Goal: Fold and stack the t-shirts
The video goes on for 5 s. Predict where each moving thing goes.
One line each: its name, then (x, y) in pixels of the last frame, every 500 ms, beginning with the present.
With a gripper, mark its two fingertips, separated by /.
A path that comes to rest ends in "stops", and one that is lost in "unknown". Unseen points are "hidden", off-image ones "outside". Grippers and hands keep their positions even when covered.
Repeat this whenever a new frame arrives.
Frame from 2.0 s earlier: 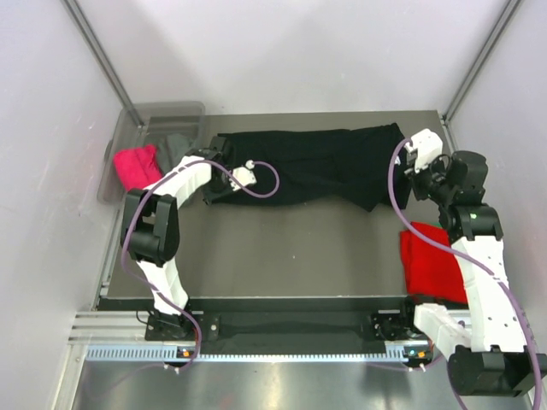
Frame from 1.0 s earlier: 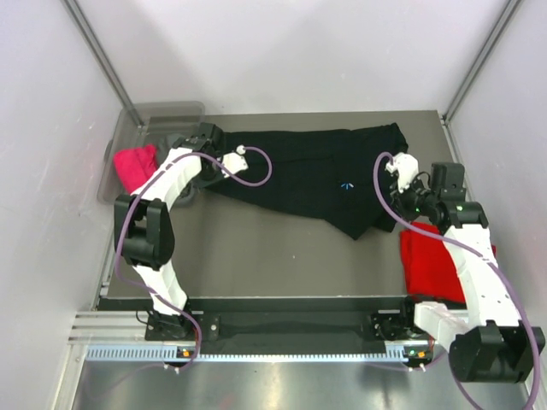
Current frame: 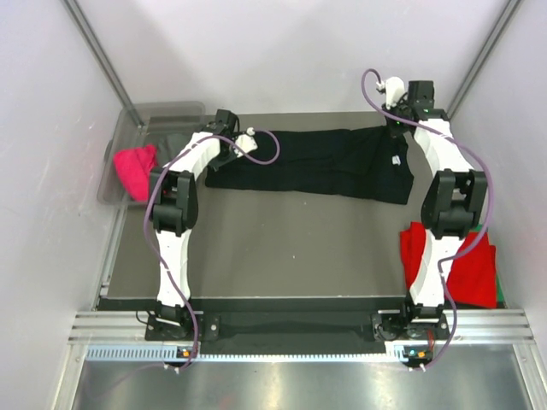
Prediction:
robot's left gripper: (212, 166)/(212, 166) (212, 162)/(212, 162) (210, 156)/(214, 161) (225, 165)/(230, 171) (222, 171)/(227, 177) (222, 172)/(227, 177) (223, 173)/(228, 178) (222, 175)/(229, 180) stops
robot's right gripper: (389, 128)/(389, 128) (386, 115)/(386, 115) (376, 122)/(376, 122) (378, 122)/(378, 122) (378, 128)/(388, 124) (363, 150)/(372, 145) (353, 159)/(360, 155) (354, 160)/(360, 156) (354, 163)/(360, 160) (355, 162)/(356, 162) (329, 122)/(336, 116)

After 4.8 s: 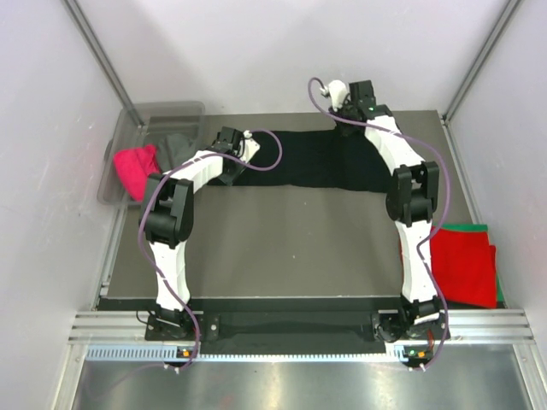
black t-shirt: (314, 160) (314, 160) (314, 160) (314, 160) (314, 160) (314, 161) (315, 162) (316, 164) (319, 178) (321, 185) (324, 189)
robot's left gripper: (223, 177)/(229, 182) (222, 176)/(229, 182) (220, 181)/(226, 186) (220, 180)/(226, 185) (219, 180)/(226, 185) (216, 183)/(226, 195) (216, 179)/(224, 191) (224, 193)/(224, 193) (230, 230)/(230, 230) (235, 244)/(235, 244) (243, 253)/(243, 253)
robot's right gripper: (338, 129)/(339, 128) (357, 152)/(366, 145) (403, 176)/(414, 171) (403, 190)/(413, 187) (406, 193)/(406, 193) (411, 194)/(411, 194) (411, 194)/(411, 193) (412, 193)/(412, 193) (421, 182)/(431, 180) (407, 168)/(417, 167) (398, 159)/(399, 159)

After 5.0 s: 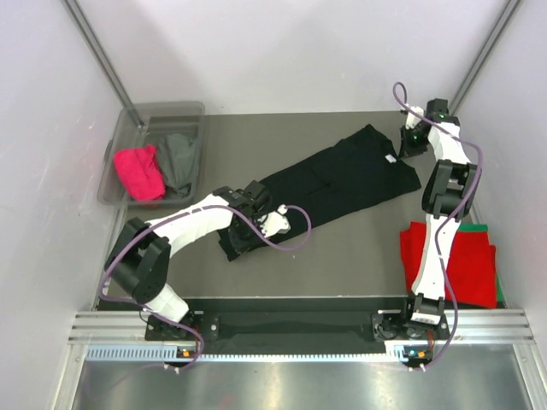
black t-shirt: (324, 190) (321, 194) (319, 196) (319, 196) (319, 197) (318, 199) (315, 211) (314, 217) stops
robot's left gripper: (244, 253)/(244, 253) (255, 266)/(255, 266) (254, 270)/(254, 270) (254, 270)/(254, 270) (255, 270)/(255, 270) (257, 272)/(257, 272) (272, 290)/(272, 290) (284, 301)/(284, 301) stops
robot's right gripper: (398, 159)/(398, 159) (386, 151)/(386, 151) (388, 143)/(389, 143) (384, 146)/(392, 143) (381, 152)/(389, 150) (384, 151)/(384, 151) (365, 136)/(365, 136) (352, 135)/(359, 130) (375, 147)/(383, 143) (375, 143)/(375, 143) (362, 136)/(362, 136)

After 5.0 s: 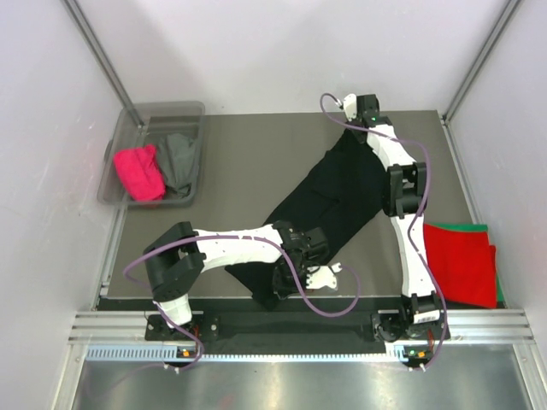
black t-shirt: (314, 217) (313, 216) (315, 216) (315, 216) (315, 216) (314, 216) (314, 215) (300, 212) (291, 211) (283, 210) (277, 210)
robot's left gripper: (282, 299)/(282, 299) (291, 281)/(290, 298) (306, 145)/(322, 165) (301, 164)/(316, 173) (306, 162)/(319, 167) (319, 162)/(325, 164) (317, 163)/(317, 163) (291, 156)/(291, 156) (273, 159)/(273, 159) (262, 158)/(262, 158) (250, 159)/(250, 159)
robot's right gripper: (362, 135)/(362, 135) (359, 115)/(361, 113) (393, 118)/(404, 114) (384, 174)/(395, 169) (390, 200)/(402, 195) (398, 202)/(410, 198) (400, 203)/(412, 200) (400, 203)/(412, 200) (399, 204)/(410, 201) stops

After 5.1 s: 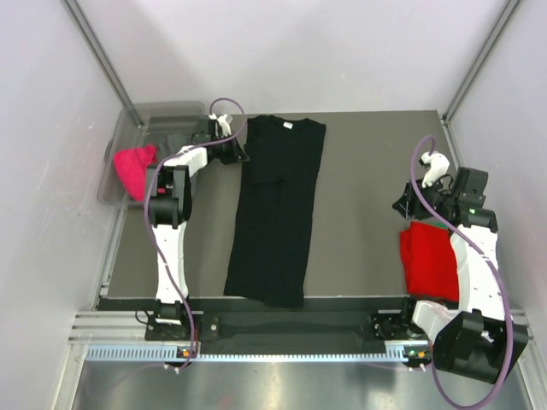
black t-shirt: (275, 209) (276, 208) (276, 208) (276, 208) (276, 208) (276, 208) (276, 207) (278, 198) (283, 175) stops
robot's left gripper: (248, 159)/(248, 159) (246, 157)/(252, 156) (226, 180)/(237, 178) (217, 265)/(224, 262) (220, 284)/(228, 280) (220, 289)/(230, 282) (226, 286)/(228, 285) (228, 254)/(228, 254) (239, 204)/(239, 204) (242, 177)/(242, 177) (245, 168)/(245, 168)
robot's right gripper: (395, 205)/(406, 202) (392, 204)/(404, 202) (334, 234)/(342, 231) (318, 272)/(328, 275) (293, 293)/(304, 296) (288, 294)/(298, 296) (290, 295)/(296, 297) (304, 266)/(304, 266) (315, 211)/(315, 211) (311, 204)/(311, 204) (309, 193)/(309, 193)

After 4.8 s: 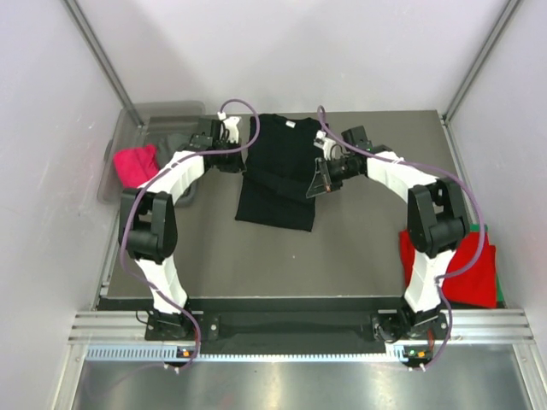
black t-shirt: (282, 172) (282, 171) (282, 171) (282, 171) (282, 171) (282, 171) (284, 169) (294, 168) (297, 171) (297, 169) (296, 165)
robot's left gripper: (245, 169)/(245, 169) (246, 166)/(248, 166) (225, 154)/(245, 155) (230, 214)/(247, 209) (235, 222)/(249, 216) (241, 219)/(250, 215) (246, 217)/(246, 217) (261, 190)/(261, 190) (261, 197)/(261, 197) (263, 161)/(263, 161) (263, 147)/(266, 147)
robot's right gripper: (308, 196)/(308, 196) (309, 190)/(312, 190) (319, 193)/(330, 190) (315, 221)/(323, 225) (304, 224)/(313, 227) (304, 225)/(311, 228) (307, 224)/(307, 224) (339, 195)/(339, 195) (341, 201)/(341, 201) (331, 153)/(331, 153) (325, 138)/(327, 138)

